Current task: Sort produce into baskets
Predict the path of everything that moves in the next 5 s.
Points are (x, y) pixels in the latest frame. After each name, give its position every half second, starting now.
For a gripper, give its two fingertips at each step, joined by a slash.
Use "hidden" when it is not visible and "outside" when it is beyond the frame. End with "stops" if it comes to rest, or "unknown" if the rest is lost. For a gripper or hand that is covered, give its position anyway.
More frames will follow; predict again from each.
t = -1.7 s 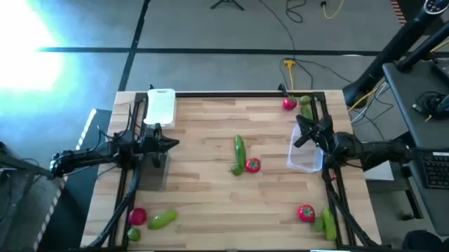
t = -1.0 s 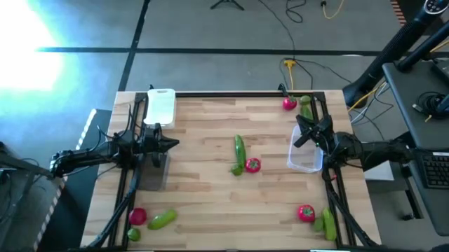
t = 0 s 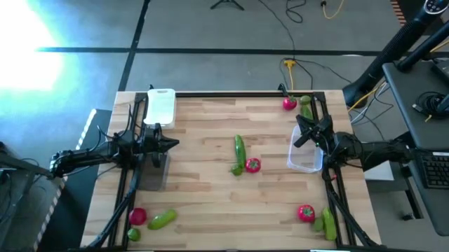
robot's left gripper: (179, 142)/(179, 142) (179, 142)/(179, 142) (179, 142)/(179, 142) (170, 131)/(170, 131) (168, 140)/(168, 140) (191, 165)/(191, 165) (188, 202)/(188, 204) (160, 225)/(165, 235) (163, 216)/(168, 227) (164, 213)/(168, 219) (165, 164)/(171, 169)

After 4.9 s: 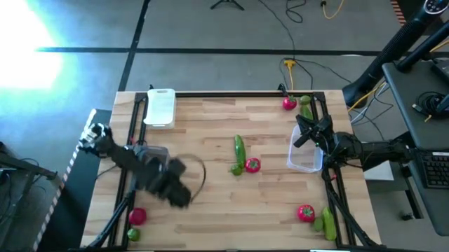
dark green cucumber: (240, 150) (240, 150) (240, 150) (240, 150) (240, 150) (240, 150) hidden hidden hidden (148, 170) (147, 169)
robot's left gripper: (168, 174)/(174, 180) (152, 159)/(158, 161) (152, 162)/(162, 165) (184, 149)/(194, 153) (223, 140)/(235, 144) (234, 141)/(247, 141) (237, 148)/(246, 149) (224, 135)/(230, 138) (185, 150)/(192, 153) (141, 164)/(150, 165) (140, 165)/(148, 165)

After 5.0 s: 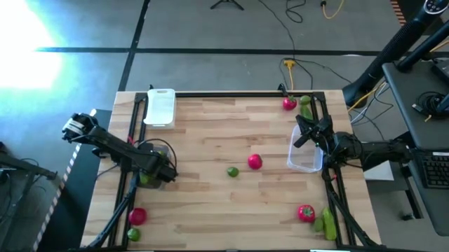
green cucumber: (307, 119) (307, 119) (307, 119) (307, 119) (307, 119) (307, 119) (307, 119) (307, 119) (306, 119) (299, 119) (278, 121)
robot's left gripper: (140, 165)/(148, 165) (137, 161)/(148, 161) (188, 150)/(197, 155) (227, 167)/(233, 178) (212, 150)/(218, 159) (208, 150)/(212, 159) (215, 157)/(218, 166) (220, 166)/(223, 176) (219, 173)/(221, 184) (218, 175)/(220, 186) (216, 172)/(218, 183)
robot's right gripper: (296, 117)/(296, 117) (296, 117)/(296, 117) (296, 117)/(296, 117) (296, 117)/(297, 117) (294, 114)/(295, 113) (298, 109)/(298, 109) (304, 108)/(307, 107) (300, 109)/(310, 107) (301, 118)/(310, 115) (296, 122)/(303, 120) (278, 119)/(283, 116)

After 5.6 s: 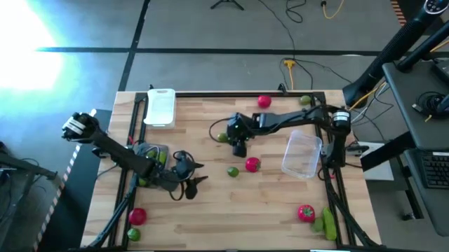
green cucumber: (234, 135) (227, 145) (224, 146) (221, 147) (217, 148) hidden hidden hidden hidden hidden (152, 168)
red tomato: (265, 102) (259, 112) (260, 112) (260, 112) stops
robot's left gripper: (204, 166)/(208, 176) (206, 147)/(210, 157) (222, 139)/(226, 152) (228, 142)/(231, 151) (216, 148)/(217, 154) (160, 161)/(163, 166) (144, 162)/(150, 165) (140, 161)/(148, 165) (141, 157)/(153, 166) (179, 134)/(188, 149) (202, 159)/(206, 171)
robot's right gripper: (230, 143)/(230, 135) (227, 148)/(227, 135) (245, 166)/(246, 150) (251, 178)/(253, 162) (248, 179)/(250, 164) (243, 176)/(247, 161) (239, 178)/(243, 163) (239, 179)/(242, 163) (240, 176)/(242, 160) (252, 156)/(259, 141) (255, 167)/(260, 152)

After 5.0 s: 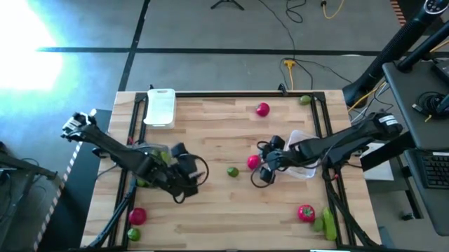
red tomato: (255, 162) (254, 162) (254, 162) (257, 162) (267, 158) hidden (303, 157) (300, 161) (297, 166) stops
clear plastic basket: (302, 155) (302, 155) (301, 155) (301, 155) (301, 155) (300, 154) (302, 151) (299, 153) (295, 157) (291, 160) (291, 160)
robot's left gripper: (202, 159)/(206, 171) (221, 165)/(227, 178) (224, 168)/(230, 181) (218, 161)/(224, 174) (210, 154)/(217, 167) (204, 157)/(209, 170) (205, 156)/(210, 169) (205, 156)/(210, 169) (216, 165)/(219, 179) (219, 186)/(219, 203) (218, 186)/(218, 203)
robot's right gripper: (255, 167)/(260, 152) (254, 175)/(256, 159) (251, 167)/(254, 152) (253, 170)/(255, 155) (267, 164)/(270, 152) (298, 163)/(305, 153) (294, 161)/(304, 149) (277, 168)/(285, 155) (268, 155)/(279, 142) (263, 120)/(273, 109) (257, 113)/(266, 104)

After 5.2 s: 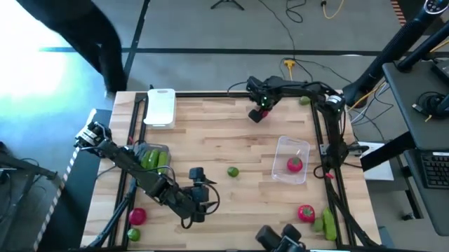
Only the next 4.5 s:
red tomato: (262, 111) (258, 114) hidden hidden hidden (286, 146) stops
robot's left gripper: (217, 184)/(217, 201) (213, 198)/(212, 216) (214, 194)/(216, 211) (216, 195)/(219, 212) (218, 205)/(220, 224) (216, 206)/(218, 224) (216, 205)/(217, 223) (218, 205)/(218, 224) (222, 199)/(223, 218) (222, 201)/(222, 220)
robot's right gripper: (258, 117)/(267, 108) (258, 125)/(263, 116) (285, 171)/(291, 159) (290, 160)/(296, 150) (285, 150)/(291, 140) (281, 152)/(290, 140) (278, 155)/(287, 142) (287, 206)/(298, 192) (302, 225)/(313, 209) (304, 224)/(313, 208)

